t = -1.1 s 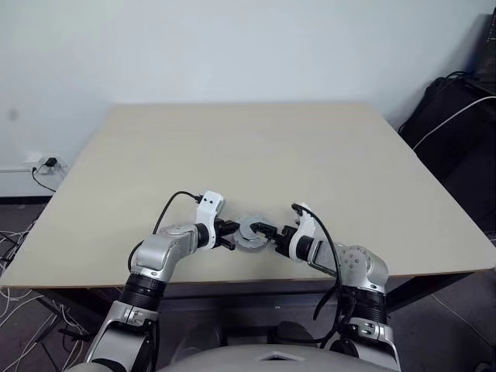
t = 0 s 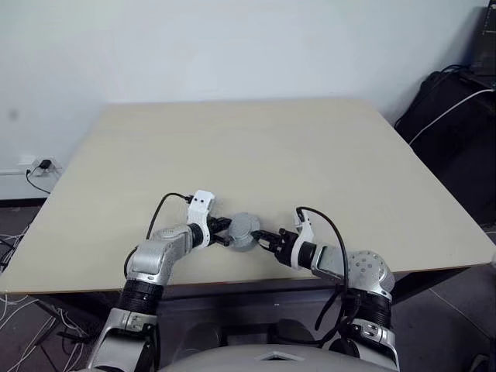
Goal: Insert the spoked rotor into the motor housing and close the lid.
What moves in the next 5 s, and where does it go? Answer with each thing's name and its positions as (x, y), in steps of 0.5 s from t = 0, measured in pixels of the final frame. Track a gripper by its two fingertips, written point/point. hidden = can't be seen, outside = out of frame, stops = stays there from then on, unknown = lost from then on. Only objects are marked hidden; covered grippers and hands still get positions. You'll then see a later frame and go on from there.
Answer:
gray round motor housing with lid: (243, 232) (252, 221) (246, 204) (232, 204) (220, 215) (209, 211) (206, 186) (206, 185) (201, 193) (195, 199) (200, 197)
left gripper: (232, 221)/(232, 243) (208, 206)/(206, 224) (207, 202)/(206, 217) (219, 200)/(218, 217) (225, 202)/(221, 221) (212, 200)/(210, 217) (210, 176)/(208, 190) (210, 173)/(209, 187) (207, 184)/(203, 199) (195, 216)/(176, 222) (184, 225)/(152, 225)
right gripper: (251, 233)/(255, 240) (262, 222)/(266, 230) (257, 206)/(261, 216) (244, 204)/(248, 215) (233, 215)/(239, 226) (256, 219)/(278, 214) (274, 230)/(303, 220) (282, 232)/(313, 224) (285, 232)/(317, 226) (291, 228)/(325, 226) (300, 220)/(334, 221)

